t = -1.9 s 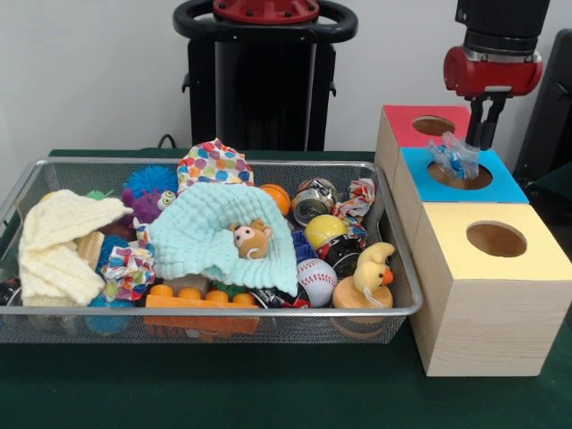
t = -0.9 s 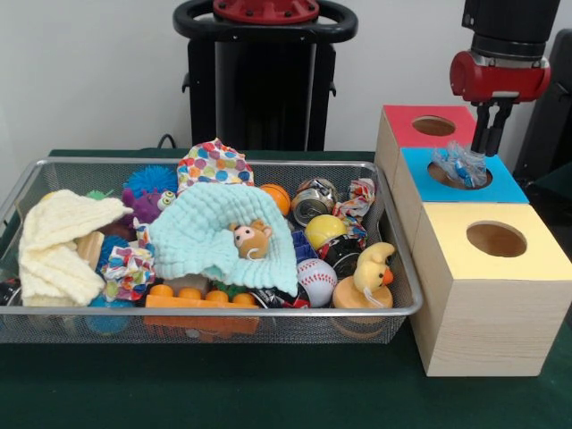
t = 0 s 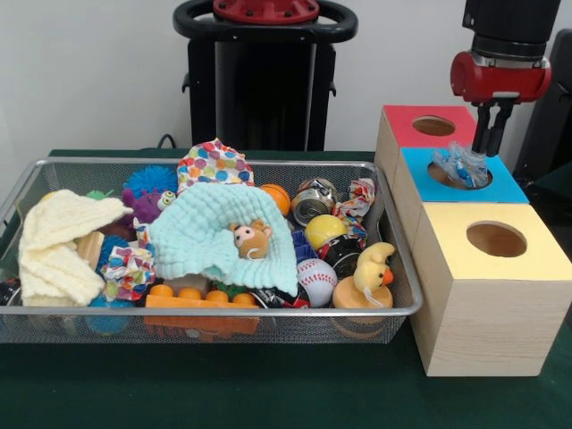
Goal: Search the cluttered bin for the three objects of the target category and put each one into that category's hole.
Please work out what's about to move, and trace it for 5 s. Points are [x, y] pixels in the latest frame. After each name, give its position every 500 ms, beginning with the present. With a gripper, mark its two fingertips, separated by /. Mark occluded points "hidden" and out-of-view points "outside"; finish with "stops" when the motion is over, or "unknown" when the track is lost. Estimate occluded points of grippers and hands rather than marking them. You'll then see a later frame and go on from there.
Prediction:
gripper: [480, 153]/[480, 153] [495, 153]/[466, 154] [495, 153]/[466, 154] [488, 153]/[458, 154] [454, 149]/[420, 148] [406, 143]/[368, 140] [363, 143]/[325, 141] [346, 150]/[308, 149] [335, 158]/[298, 159] [330, 163]/[293, 165] [341, 160]/[305, 163]

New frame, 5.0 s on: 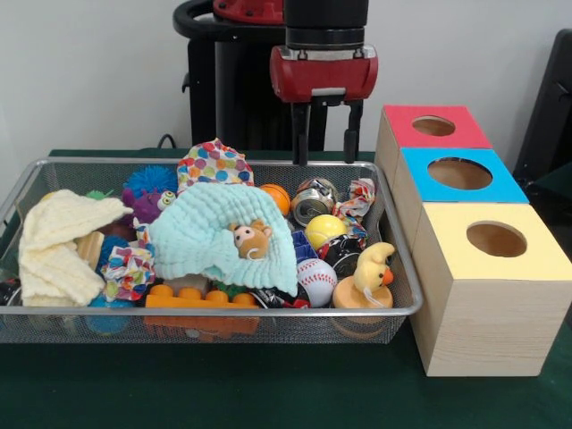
gripper: [341, 160]/[305, 163] [347, 157]/[310, 160] [338, 154]/[301, 157] [325, 155]/[288, 158] [322, 155]/[285, 159] [309, 153]/[272, 158] [293, 152]/[257, 158] [289, 154]/[253, 161] [281, 158]/[246, 166] [269, 163]/[234, 172] [257, 167]/[222, 177]

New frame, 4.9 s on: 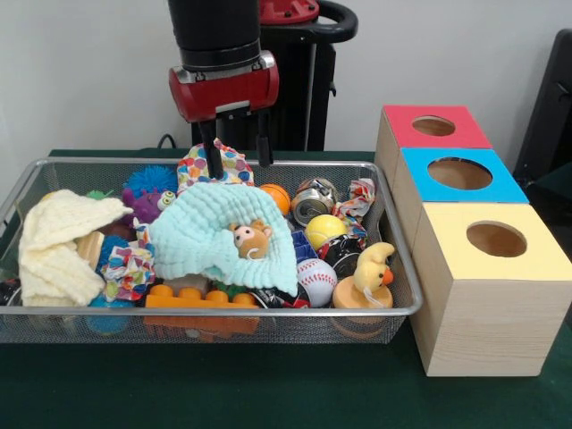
gripper: [259, 166]/[223, 176] [249, 170]/[213, 181] [245, 171]/[208, 183] [240, 171]/[203, 183] [225, 176]/[187, 188] [197, 183]/[158, 195] [179, 189]/[139, 202] [153, 195]/[110, 207] [122, 201]/[76, 212] [89, 210]/[40, 220] [72, 226]/[23, 235]

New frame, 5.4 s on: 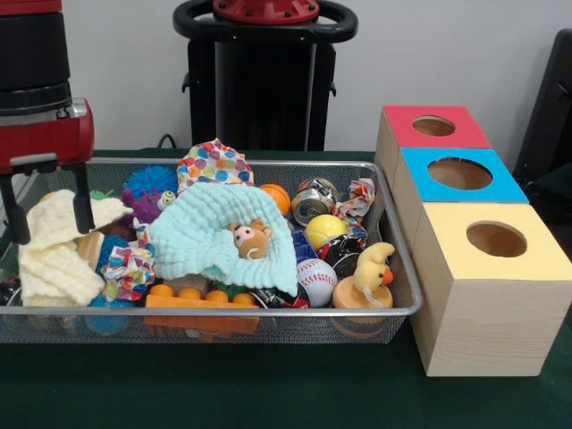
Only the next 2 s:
gripper: [76, 234]/[28, 244] [72, 235]/[24, 245] [60, 234]/[12, 243] [57, 231]/[9, 240] [45, 222]/outside

